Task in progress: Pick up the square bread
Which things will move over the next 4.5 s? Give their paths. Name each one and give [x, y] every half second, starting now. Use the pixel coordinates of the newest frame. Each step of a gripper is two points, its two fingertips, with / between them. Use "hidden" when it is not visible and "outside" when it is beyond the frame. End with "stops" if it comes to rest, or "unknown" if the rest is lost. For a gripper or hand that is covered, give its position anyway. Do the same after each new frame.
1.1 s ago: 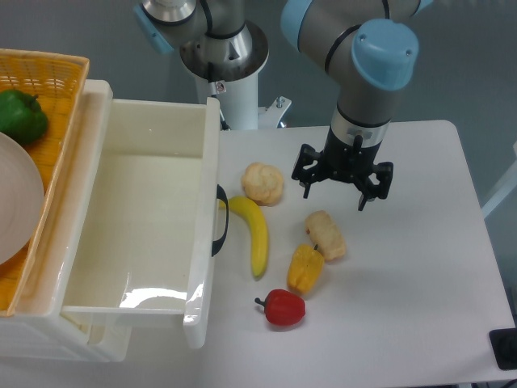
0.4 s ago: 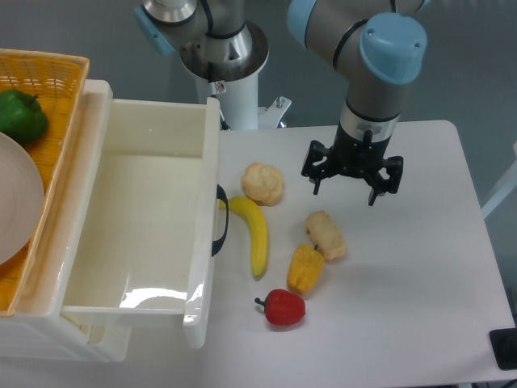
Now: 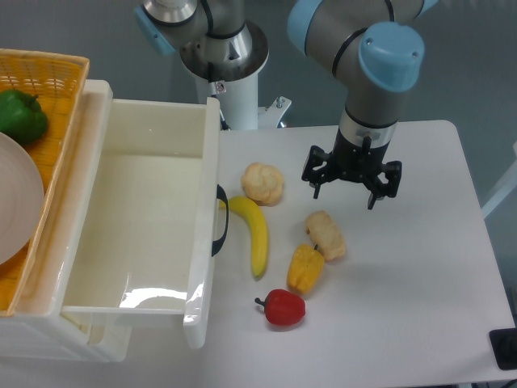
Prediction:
square bread: [326, 235] [326, 235] [326, 235] [326, 235] [326, 235] [326, 235] [326, 235] [326, 236] [337, 239] [349, 238]
gripper: [366, 207]/[316, 196] [368, 209]/[321, 200] [354, 214]/[311, 209] [354, 219]/[314, 218] [351, 224]/[312, 225] [346, 234]/[307, 234] [344, 239]/[305, 239] [329, 242]/[319, 242] [338, 244]/[332, 244] [356, 234]/[349, 233]

